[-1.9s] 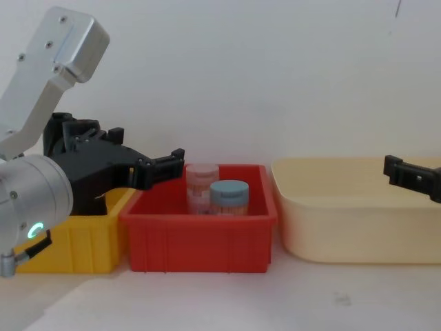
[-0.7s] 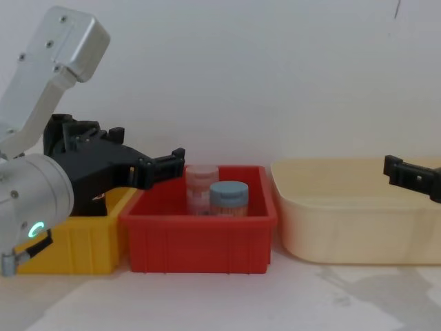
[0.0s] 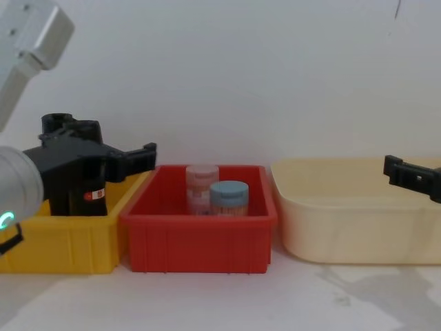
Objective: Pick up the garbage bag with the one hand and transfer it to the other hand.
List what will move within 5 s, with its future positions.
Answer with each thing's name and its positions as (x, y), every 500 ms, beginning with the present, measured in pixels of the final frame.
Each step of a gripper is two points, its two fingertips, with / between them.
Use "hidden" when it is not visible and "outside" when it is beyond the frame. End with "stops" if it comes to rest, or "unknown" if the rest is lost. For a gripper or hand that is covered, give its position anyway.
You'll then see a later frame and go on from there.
black garbage bag roll: (87, 183) (87, 183) (87, 183) (87, 183) (87, 183) (87, 183) (87, 183) (90, 182) (96, 167) (127, 95) (178, 89)
robot's left gripper: (96, 132)/(156, 150) (66, 122)/(125, 137) (51, 125)/(109, 137) (40, 131)/(97, 142) (51, 133)/(106, 144) (64, 141)/(116, 153) (72, 140)/(123, 152) (85, 142)/(116, 150) (95, 130)/(120, 136) (126, 47)/(151, 54) outside/(206, 4)

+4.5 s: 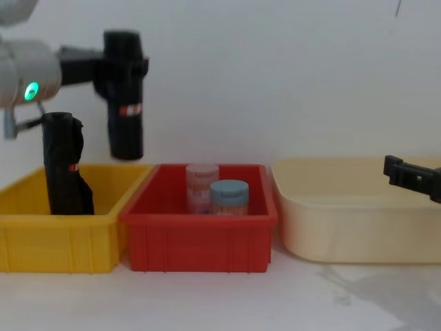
black garbage bag roll: (124, 95) (175, 89) (225, 83) (268, 80) (279, 85) (281, 88) stops
robot's left gripper: (124, 53)/(149, 60) outside/(201, 5) (239, 24)/(263, 26) (271, 43)/(296, 45) (281, 48)/(305, 49) (283, 50)/(307, 51) stops
robot's right gripper: (387, 161)/outside (387, 161)/outside (383, 158)/outside (349, 138)/(407, 132) (304, 142)/(359, 139) (274, 135)/(327, 123) (259, 129)/(310, 113) (262, 123)/(311, 104) (255, 123)/(304, 105) (249, 133)/(298, 120) (253, 133)/(294, 125)

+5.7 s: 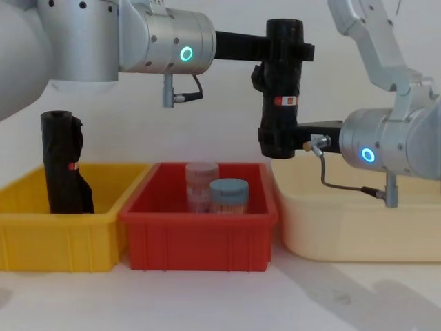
black garbage bag roll: (280, 89) (311, 81) (357, 113) (384, 172) (408, 206) (435, 209) stops
robot's left gripper: (280, 50)/(314, 52) (268, 46)/(317, 48) (244, 35)/(293, 33) (205, 44)/(254, 43) (190, 49)/(239, 49) (186, 50)/(234, 50) stops
robot's right gripper: (261, 131)/(286, 127) (288, 122)/(313, 122) (338, 135)/(364, 136) (364, 156)/(403, 154) (364, 143)/(417, 134) (332, 129)/(383, 120) (243, 143)/(294, 134) (181, 143)/(235, 132) (160, 151)/(213, 138) (158, 165)/(209, 150) (166, 174)/(215, 157)

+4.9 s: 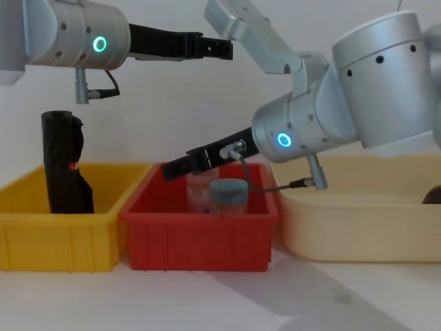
toothpick jar with blue lid: (229, 213) (229, 213) (229, 213) (229, 213) (229, 213) (234, 207) (238, 201) (247, 180) (283, 140) (348, 134) (376, 183)
robot's right gripper: (164, 172)/(213, 155) (177, 179)/(224, 161) (189, 186)/(234, 166) (199, 199)/(242, 176) (203, 205)/(245, 181) (213, 204)/(250, 183) (221, 199)/(250, 183) (225, 165)/(257, 155) (264, 116)/(299, 114) (350, 105)/(386, 108) (393, 102)/outside

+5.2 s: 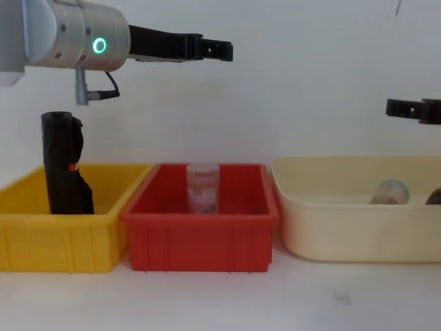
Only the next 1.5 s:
robot's left gripper: (185, 53)/(233, 53) (196, 68)/(243, 70) (201, 75)/(247, 76) (202, 76)/(248, 78)
robot's right gripper: (388, 104)/outside (347, 123)/(402, 114) (285, 152)/(341, 133) (262, 164)/(320, 142)

